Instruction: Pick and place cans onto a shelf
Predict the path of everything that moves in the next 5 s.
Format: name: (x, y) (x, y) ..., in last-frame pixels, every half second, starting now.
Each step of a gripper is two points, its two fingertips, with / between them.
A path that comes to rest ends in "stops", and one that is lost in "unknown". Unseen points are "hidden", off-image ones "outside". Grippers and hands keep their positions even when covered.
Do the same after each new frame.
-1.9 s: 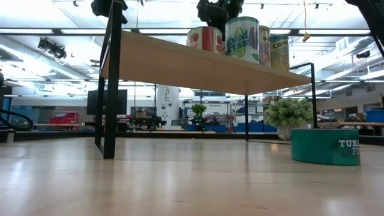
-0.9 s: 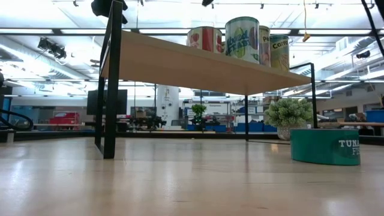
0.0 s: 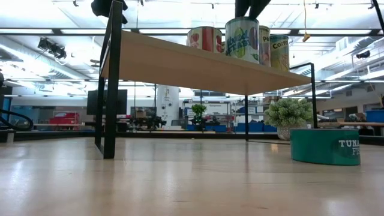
green tuna can: (325, 146) (325, 146) (325, 146) (325, 146) (325, 146) (325, 146) (325, 146) (325, 146) (314, 146) (303, 141) (274, 97)
mixed vegetables can: (242, 42) (236, 44) (234, 45) stops
robot's right gripper: (252, 21)/(238, 21) (246, 36)/(234, 34) (238, 24)/(227, 24) (221, 24)/(207, 22) (211, 18)/(199, 16) outside (365, 75)/(327, 92) (377, 133)/(323, 134) (339, 147)/(296, 141) (305, 137)/(280, 136) (293, 98)/(266, 108)

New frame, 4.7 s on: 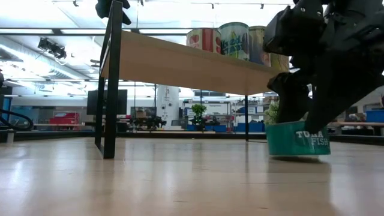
green tuna can: (298, 139) (257, 70) (216, 1) (200, 15) (183, 29) (174, 39) (175, 41) (176, 43) (177, 44) (175, 44) (172, 44)
mixed vegetables can: (233, 45) (233, 45) (233, 45) (234, 45) (234, 45) (235, 45) (238, 44) (240, 43) (241, 43) (236, 45) (228, 48)
robot's right gripper: (305, 132)/(279, 133) (284, 58)/(256, 77) outside outside (168, 21)/(167, 32) (179, 34)/(174, 44) (175, 31)/(170, 40) (227, 4)/(211, 16) (254, 26)/(236, 24) (254, 45)/(238, 38) (244, 19)/(236, 17)

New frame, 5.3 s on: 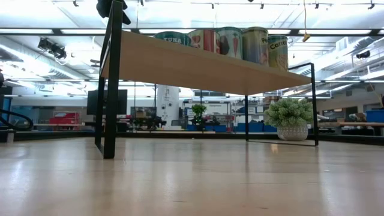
robot's left gripper: (130, 23)/(126, 10) (122, 21)/(121, 8) (110, 16)/(109, 9) (102, 23)/(102, 22) (100, 33)/(100, 33) (107, 53)/(107, 53) (107, 61)/(107, 60) (107, 64)/(107, 63) stops
robot's right gripper: outside/(249, 2) outside outside (288, 13)/(288, 13) (300, 29)/(300, 30) (297, 42)/(297, 42) (292, 68)/(292, 69) (291, 72)/(291, 72) stops

